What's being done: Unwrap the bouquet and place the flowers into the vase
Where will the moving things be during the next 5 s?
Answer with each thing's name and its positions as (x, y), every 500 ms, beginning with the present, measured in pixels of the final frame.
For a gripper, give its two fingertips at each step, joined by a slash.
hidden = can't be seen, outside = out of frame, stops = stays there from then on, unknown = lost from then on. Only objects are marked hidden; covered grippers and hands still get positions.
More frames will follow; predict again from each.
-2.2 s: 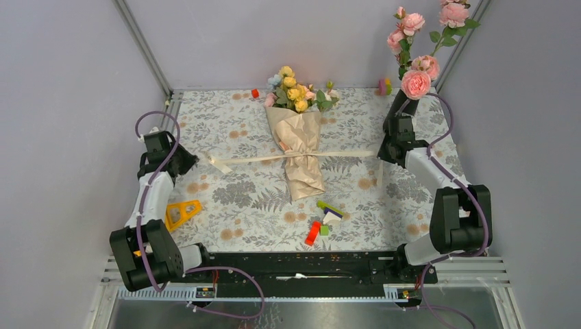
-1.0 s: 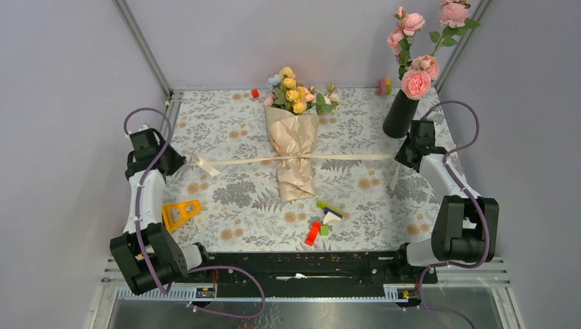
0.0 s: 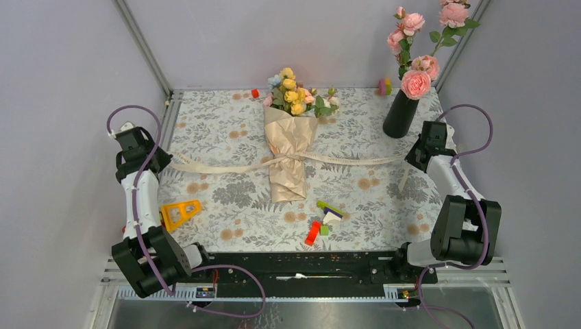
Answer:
robot's left gripper: (166, 159)/(167, 159) (153, 170)/(171, 154) (195, 156)/(218, 148) (262, 161)/(280, 157) (264, 179)/(280, 173) (267, 181)/(278, 177) (268, 181)/(276, 178) (270, 182)/(276, 179) (273, 181)/(273, 181) (272, 184)/(272, 184) (269, 176)/(275, 173)
robot's right gripper: (413, 161)/(413, 161) (411, 157)/(425, 166) (395, 163)/(410, 172) (327, 177)/(337, 177) (299, 160)/(306, 158) (298, 163)/(304, 161) (295, 159)/(301, 158) (296, 160)/(300, 159) (298, 160)/(298, 160) (301, 162)/(301, 162) (299, 156)/(304, 155)

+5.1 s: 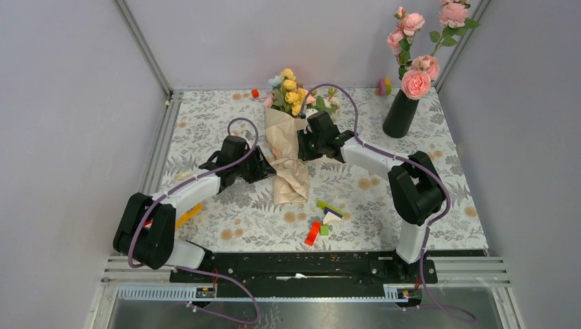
robot's left gripper: (268, 176)/(276, 172) (267, 170)/(276, 164) (270, 176)/(280, 169) (276, 175)/(280, 172) (278, 176)/(278, 176) (277, 178)/(277, 178) (277, 179)/(277, 179) (277, 180)/(277, 179) (276, 181)/(276, 181) (258, 176)/(273, 169) (263, 156)/(279, 149)
robot's right gripper: (299, 156)/(304, 155) (297, 161)/(302, 159) (297, 160)/(301, 158) (298, 159)/(299, 159) (303, 161)/(303, 161) (306, 162)/(306, 162) (309, 166)/(309, 166) (311, 168)/(311, 168) (312, 170)/(319, 169) (306, 165)/(313, 164) (305, 168)/(311, 166)

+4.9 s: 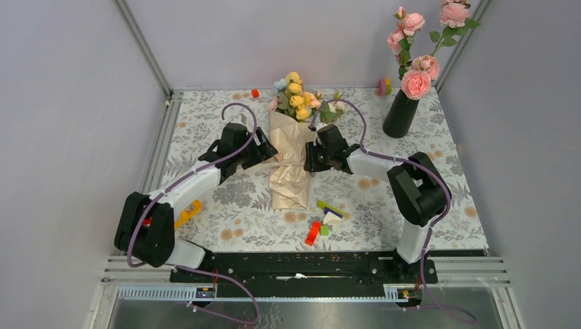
robot's left gripper: (260, 159)/(276, 151) (271, 161)/(285, 153) (278, 158)/(288, 153) (280, 165)/(291, 159) (278, 166)/(289, 159) (278, 170)/(289, 163) (284, 173)/(295, 166) (282, 167)/(295, 160) (279, 165)/(294, 157) (279, 165)/(293, 156) (283, 169)/(295, 160)

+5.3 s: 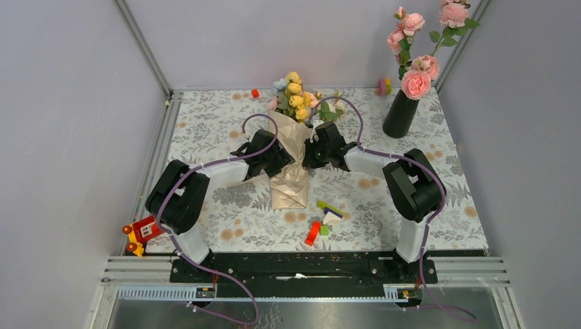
robot's left gripper: (283, 168)/(293, 160) (283, 167)/(290, 160) (280, 164)/(288, 158) (280, 163)/(285, 159) (279, 162)/(282, 160) (277, 161)/(277, 161) (268, 158)/(269, 158) stops

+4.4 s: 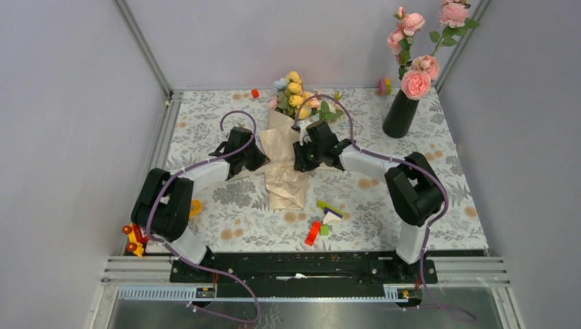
robot's left gripper: (268, 159)/(268, 159) (268, 159)/(268, 159) (269, 160)/(269, 159) (269, 160)/(269, 159) (268, 159)/(269, 159) (257, 161)/(257, 161) (253, 164)/(253, 164) (242, 165)/(254, 155) (258, 167)/(270, 158) (260, 170)/(271, 160) (266, 172)/(277, 164)
robot's right gripper: (295, 168)/(298, 167) (294, 164)/(298, 163) (294, 164)/(298, 162) (294, 163)/(298, 162) (295, 164)/(295, 163) (309, 169)/(309, 169) (315, 174)/(315, 174) (312, 171)/(319, 169) (294, 162)/(303, 159) (294, 167)/(297, 166) (303, 163)/(303, 163)

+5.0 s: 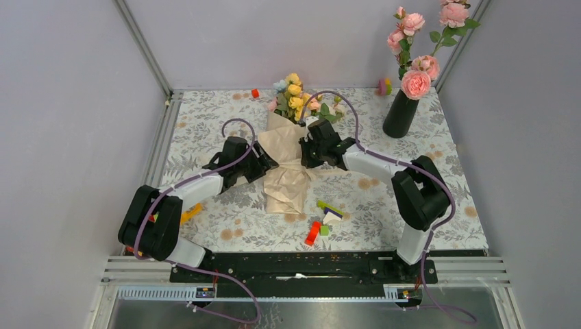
robot's left gripper: (266, 172)/(277, 164) (275, 175)/(284, 168) (280, 172)/(286, 167) (281, 167)/(287, 163) (283, 165)/(285, 164) (278, 163)/(279, 163) (250, 165)/(250, 165) (235, 169)/(236, 168) (226, 171)/(236, 160) (251, 175)/(263, 165) (258, 182)/(269, 172)
robot's right gripper: (303, 163)/(303, 163) (308, 165)/(308, 165) (308, 165)/(308, 165) (307, 165)/(307, 165) (305, 166)/(305, 166) (313, 165)/(313, 165) (328, 172)/(328, 172) (333, 175)/(333, 175) (333, 172)/(343, 172) (316, 163)/(328, 159) (298, 161)/(307, 157)

